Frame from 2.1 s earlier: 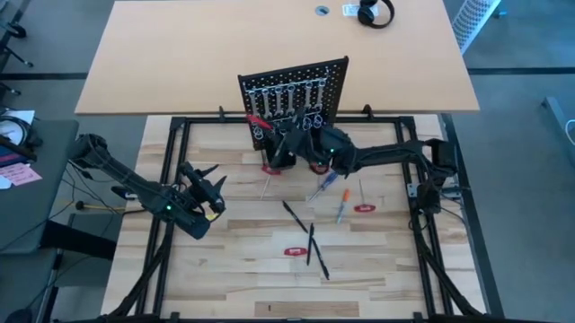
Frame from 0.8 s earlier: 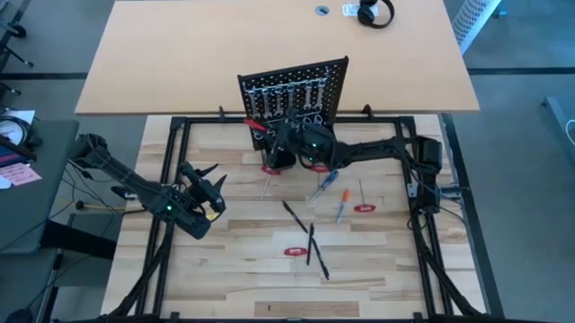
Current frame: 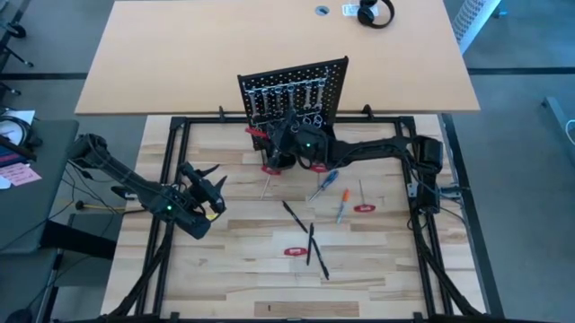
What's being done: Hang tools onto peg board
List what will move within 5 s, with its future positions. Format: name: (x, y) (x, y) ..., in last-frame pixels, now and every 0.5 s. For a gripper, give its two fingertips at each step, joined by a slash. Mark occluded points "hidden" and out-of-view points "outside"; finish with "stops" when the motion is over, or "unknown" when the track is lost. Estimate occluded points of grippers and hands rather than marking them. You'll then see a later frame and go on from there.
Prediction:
red T-handle hex key: (258, 136) (258, 135) (258, 135) (258, 133) (257, 128) (257, 122) stops
left gripper: (219, 165)/(226, 176) (225, 166)/(233, 177) (243, 153)/(247, 160) (252, 144)/(255, 149) (249, 143)/(252, 148) (247, 141)/(249, 147) (242, 169)/(243, 171) (261, 183)/(267, 188) (263, 180)/(272, 185) (270, 183)/(274, 186) (264, 189)/(267, 191)
right gripper: (260, 142)/(267, 128) (268, 153)/(271, 137) (296, 181)/(299, 166) (313, 198)/(316, 184) (314, 198)/(316, 185) (314, 199)/(317, 186) (314, 226)/(313, 213) (300, 231)/(299, 217) (304, 238)/(302, 224) (304, 238)/(302, 224) (289, 225)/(289, 212)

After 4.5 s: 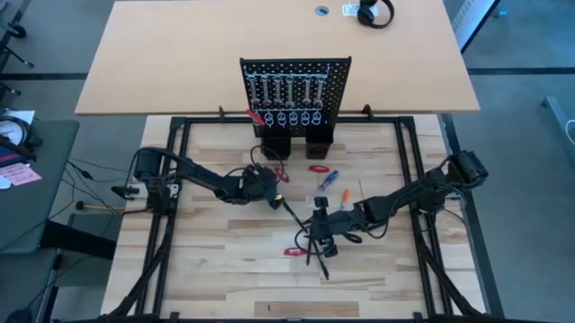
red T-handle hex key: (279, 178) (271, 186) (265, 191) (271, 189) (273, 187) (274, 188) (274, 189) (274, 192) (273, 195) (275, 148) (275, 119)
left gripper: (270, 183)/(274, 186) (264, 189)/(267, 191) (261, 193)/(262, 195) (266, 190)/(267, 192) (269, 188)/(270, 190) (269, 190)/(270, 192) (269, 191)/(270, 193) (269, 192)/(270, 194) (269, 194)/(270, 196) (265, 196)/(269, 202) (263, 197)/(269, 206)
right gripper: (304, 238)/(302, 224) (289, 225)/(289, 212) (277, 213)/(279, 201) (274, 203)/(277, 191) (272, 197)/(275, 189) (273, 201)/(273, 196) (279, 208)/(282, 192) (274, 203)/(278, 192) (270, 197)/(274, 192) (274, 151)/(276, 147) (275, 122)/(277, 119)

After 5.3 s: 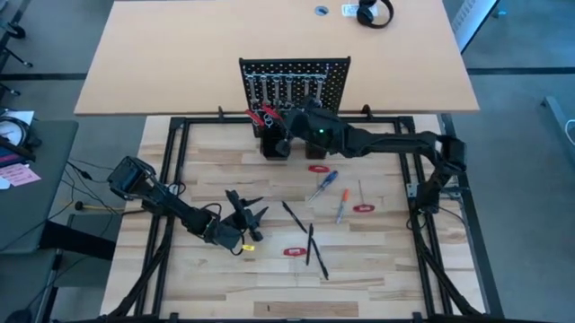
red T-handle hex key: (296, 255) (296, 255) (296, 255) (296, 255) (296, 255) (296, 255) (296, 255) (296, 255) (293, 259) (289, 265) (283, 270)
left gripper: (263, 197)/(269, 206) (263, 197)/(269, 206) (263, 197)/(269, 206) (264, 196)/(269, 205) (264, 195)/(270, 204) (265, 195)/(270, 204) (265, 198)/(270, 207) (268, 204)/(272, 214) (272, 210)/(275, 220) (274, 215)/(276, 226) (273, 219)/(276, 230)
right gripper: (273, 120)/(275, 117) (275, 119)/(277, 115) (276, 117)/(277, 114) (275, 117)/(277, 113) (275, 117)/(277, 113) (272, 121)/(274, 106) (277, 129)/(280, 110) (299, 197)/(298, 180) (296, 240)/(295, 229) (291, 261)/(289, 254) (287, 261)/(285, 258)

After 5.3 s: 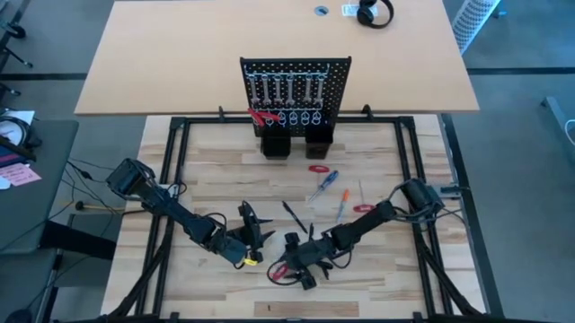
red T-handle hex key: (280, 271) (280, 271) (280, 270) (280, 271) (281, 268) (287, 254) (285, 252) (281, 246) (285, 221) (289, 131) (279, 116)
left gripper: (273, 220)/(276, 231) (275, 232)/(275, 243) (277, 244)/(275, 255) (277, 250)/(274, 258) (275, 251)/(275, 254) (277, 248)/(277, 250) (276, 247)/(276, 249) (272, 243)/(272, 245) (272, 238)/(272, 241) (264, 227)/(264, 231) (264, 227)/(264, 231)
right gripper: (282, 262)/(280, 258) (282, 263)/(280, 260) (281, 264)/(280, 261) (282, 266)/(280, 263) (283, 265)/(282, 259) (287, 258)/(287, 243) (285, 261)/(286, 248) (281, 250)/(282, 240) (285, 225)/(286, 219) (290, 136)/(293, 133) (279, 122)/(281, 117)

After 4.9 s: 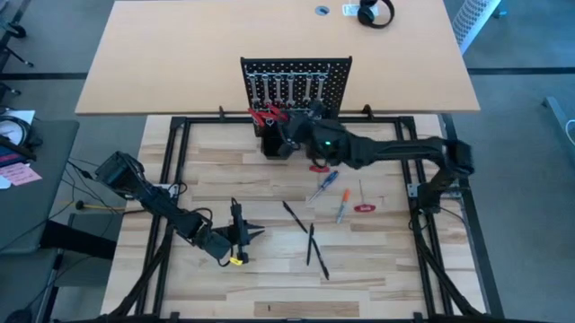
red T-handle hex key: (364, 205) (364, 205) (364, 205) (364, 205) (364, 205) (364, 205) (364, 205) (364, 205) (360, 223) (355, 244) (352, 259)
left gripper: (264, 227)/(264, 231) (264, 227)/(264, 231) (264, 227)/(264, 231) (264, 227)/(264, 231) (264, 227)/(264, 231) (264, 228)/(264, 231) (264, 227)/(264, 231) (264, 227)/(264, 231) (267, 231)/(267, 235) (270, 237)/(270, 241) (273, 239)/(273, 243)
right gripper: (279, 122)/(281, 118) (279, 121)/(281, 117) (279, 120)/(281, 116) (279, 120)/(281, 114) (280, 133)/(285, 116) (293, 172)/(295, 156) (326, 200)/(326, 185) (352, 217)/(350, 205) (353, 227)/(350, 216) (349, 234)/(345, 226) (350, 249)/(345, 240)

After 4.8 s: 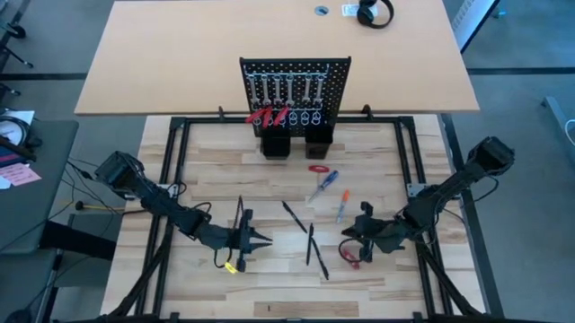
red T-handle hex key: (352, 257) (352, 262) (350, 266) (332, 254) (315, 245) (314, 250) (310, 241) (304, 229) (299, 217) (293, 208) (293, 207)
left gripper: (272, 240)/(272, 244) (274, 237)/(274, 241) (275, 234)/(275, 239) (278, 238)/(278, 242) (299, 246)/(298, 251) (321, 239)/(317, 252) (314, 227)/(311, 239) (300, 215)/(299, 223) (286, 203)/(287, 206) (278, 195)/(279, 197) (278, 195)/(279, 196)
right gripper: (346, 239)/(341, 232) (356, 264)/(351, 251) (356, 274)/(353, 263) (335, 258)/(335, 254) (317, 243)/(317, 241) (317, 249)/(316, 245) (315, 247)/(314, 239) (313, 242)/(312, 230) (311, 237)/(310, 221) (302, 225)/(303, 207) (290, 220)/(296, 205)

